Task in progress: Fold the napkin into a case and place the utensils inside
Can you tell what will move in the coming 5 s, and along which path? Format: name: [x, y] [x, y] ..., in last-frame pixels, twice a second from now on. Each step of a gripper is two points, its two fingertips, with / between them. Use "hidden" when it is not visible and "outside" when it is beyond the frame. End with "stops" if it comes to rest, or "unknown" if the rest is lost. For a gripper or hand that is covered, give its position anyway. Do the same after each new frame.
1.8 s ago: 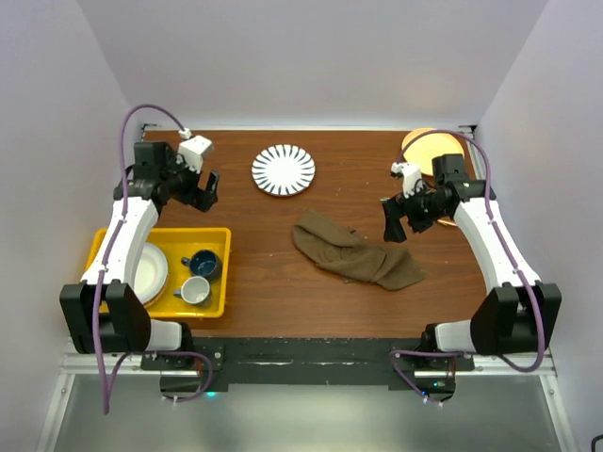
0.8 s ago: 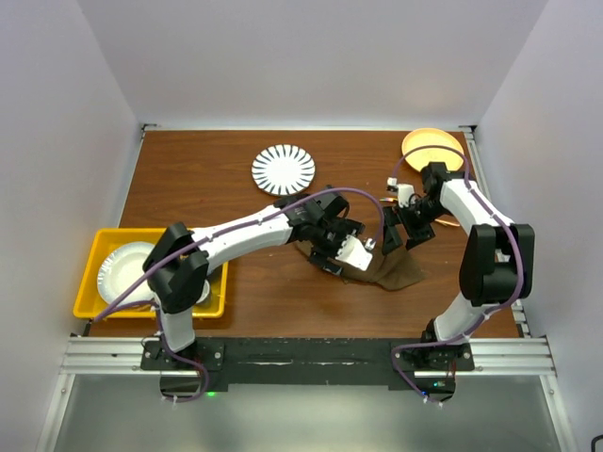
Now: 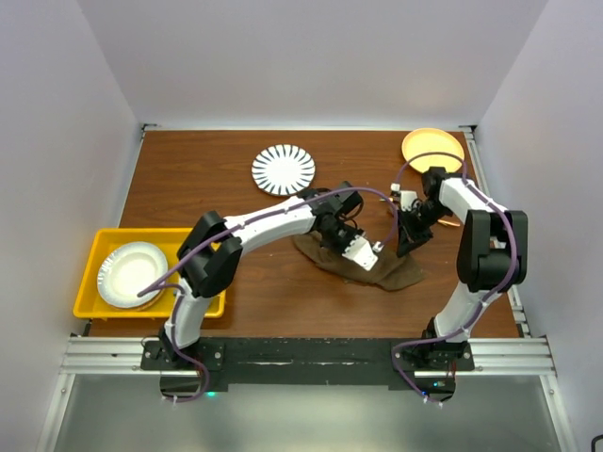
brown cloth napkin: [357, 253] [336, 237] [334, 239] [334, 240] [334, 240] [327, 228] [324, 226] [332, 252] [334, 252] [338, 244] [334, 243]
robot's left gripper: [346, 251]/[346, 251] [289, 184]/[289, 184] [268, 212]/[268, 212] [268, 211]/[268, 211] [269, 211]/[269, 211] [268, 209]/[268, 209] [257, 187]/[257, 187] [250, 253]/[250, 253] [250, 251]/[250, 251] [253, 221]/[253, 221] [249, 227]/[249, 227]
robot's right gripper: [399, 255]/[399, 255] [402, 232]/[402, 232] [392, 228]/[409, 222] [374, 229]/[390, 224] [359, 217]/[377, 208] [362, 231]/[362, 231] [370, 218]/[370, 218] [386, 246]/[394, 227] [393, 244]/[409, 236] [393, 211]/[393, 211] [408, 248]/[410, 243]

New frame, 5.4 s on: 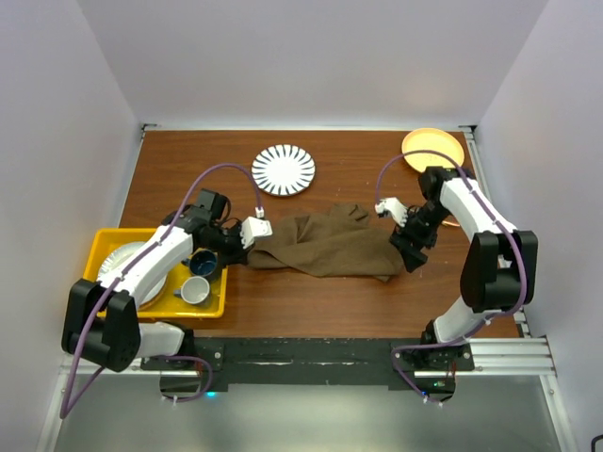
brown cloth napkin: [330, 245] [330, 245] [330, 245] [332, 244] [339, 243] [340, 243] [339, 242] [354, 214] [359, 222] [365, 237] [359, 244]
robot's left gripper: [248, 261]/[248, 261] [250, 256]/[250, 256] [250, 255]/[250, 255] [251, 254]/[251, 254] [271, 256]/[272, 260] [263, 253]/[266, 269] [265, 251]/[265, 251] [260, 186]/[260, 186] [238, 137]/[238, 137] [217, 158]/[217, 158] [225, 176]/[225, 176]
robot's right gripper: [408, 271]/[415, 253] [389, 267]/[397, 258] [378, 264]/[387, 260] [389, 242]/[389, 242] [419, 227]/[419, 227] [419, 228]/[419, 228] [418, 228]/[418, 228] [430, 175]/[430, 175] [483, 118]/[483, 118] [529, 144]/[529, 144] [483, 167]/[483, 167]

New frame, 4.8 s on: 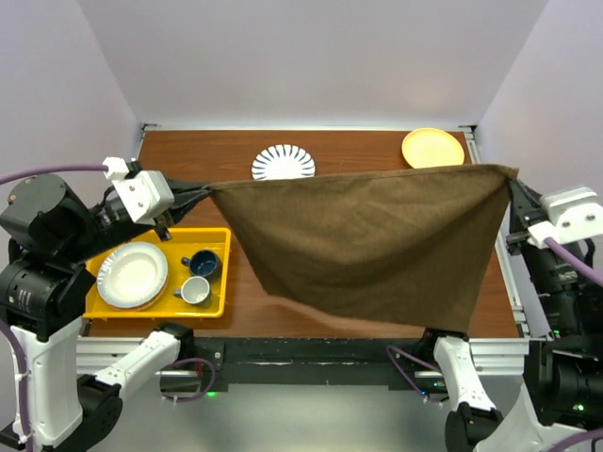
brown cloth napkin: [368, 245] [347, 243] [333, 240] stops
robot's left gripper: [214, 183]/[214, 183] [242, 174]/[242, 174] [250, 178]/[250, 178] [249, 171]/[249, 171] [252, 169]/[252, 169] [241, 164]/[248, 170] [231, 162]/[243, 168] [237, 165]/[248, 168] [238, 167]/[249, 170] [243, 171]/[251, 172] [249, 170]/[249, 170]
robot's right gripper: [516, 170]/[516, 170] [444, 161]/[444, 161] [400, 165]/[400, 165] [395, 160]/[395, 160] [393, 159]/[393, 159] [387, 158]/[399, 155] [383, 163]/[395, 160] [382, 162]/[394, 160] [381, 162]/[381, 162] stops

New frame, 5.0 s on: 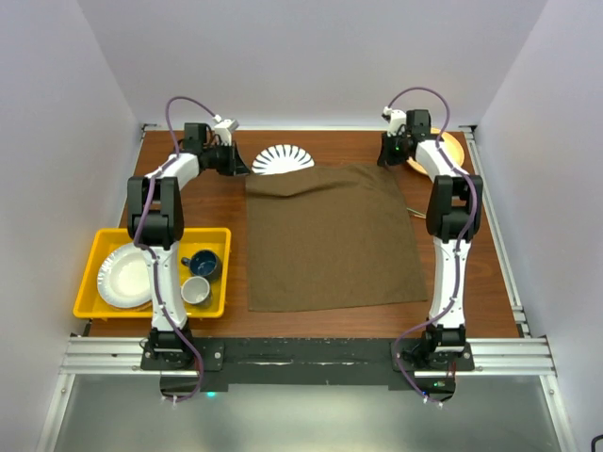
brown cloth napkin: [333, 238] [333, 234] [335, 256] [336, 263] [337, 268] [337, 269] stops
robot's left gripper: [249, 171]/[249, 171] [246, 170]/[246, 170] [254, 239]/[254, 239] [254, 267]/[254, 267] [257, 289]/[257, 289] [257, 287]/[257, 287] [257, 292]/[257, 292] [261, 279]/[258, 292] [264, 277]/[263, 283] [248, 230]/[255, 239] [245, 237]/[256, 246]
robot's right gripper: [379, 162]/[379, 162] [396, 151]/[396, 151] [404, 207]/[404, 207] [414, 247]/[414, 247] [417, 270]/[417, 270] [421, 272]/[421, 272] [417, 289]/[417, 287] [413, 274]/[416, 258] [406, 268]/[410, 258] [425, 233]/[434, 227] [418, 241]/[428, 237]

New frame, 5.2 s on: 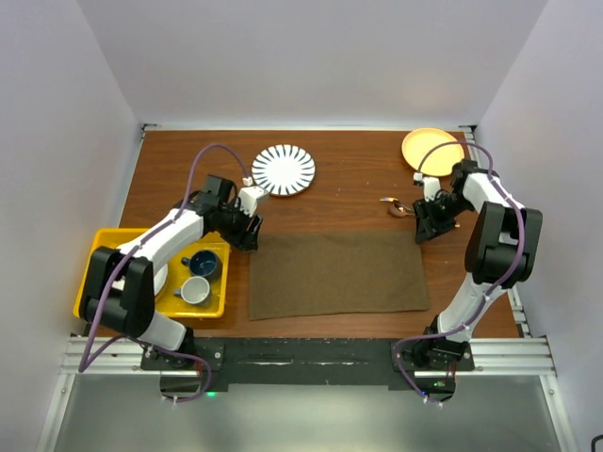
brown cloth napkin: [337, 273] [337, 273] [337, 273] [337, 273] [337, 273] [336, 266] [336, 263] [335, 259] [335, 258] [335, 246] [338, 235]
robot's left gripper: [245, 239]/[257, 247] [249, 245]/[258, 251] [252, 246]/[256, 249] [249, 243]/[257, 248] [254, 246]/[254, 246] [254, 233]/[254, 233] [256, 228]/[256, 228] [261, 224]/[261, 224] [257, 223]/[257, 223] [252, 213]/[252, 213] [248, 206]/[248, 206]
robot's right gripper: [417, 242]/[427, 239] [418, 241]/[424, 239] [417, 243]/[422, 242] [415, 241]/[422, 239] [418, 239]/[418, 239] [420, 230]/[420, 230] [419, 231]/[419, 231] [419, 231]/[419, 231] [419, 230]/[419, 230] [427, 210]/[427, 210] [437, 199]/[437, 199]

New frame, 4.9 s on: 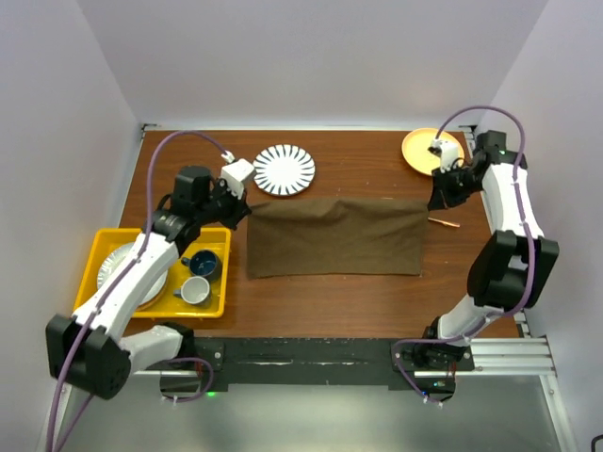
brown cloth napkin: [335, 237] [343, 228] [342, 247] [333, 251] stops
robot's left gripper: [250, 210]/[250, 210] [242, 216]/[242, 216] [242, 212]/[242, 212] [245, 220]/[250, 223] [246, 219]/[253, 229] [254, 262]/[258, 273] [256, 260]/[259, 272] [253, 264]/[256, 275] [253, 263]/[256, 275] [256, 264]/[258, 275] [260, 277]/[260, 286]
robot's right gripper: [430, 207]/[430, 207] [454, 195]/[454, 195] [456, 204]/[456, 204] [410, 219]/[423, 212] [416, 230]/[426, 218] [401, 274]/[406, 262] [406, 273]/[408, 264] [405, 274]/[408, 262] [406, 272]/[408, 265] [408, 264]/[408, 264] [407, 264]/[407, 264]

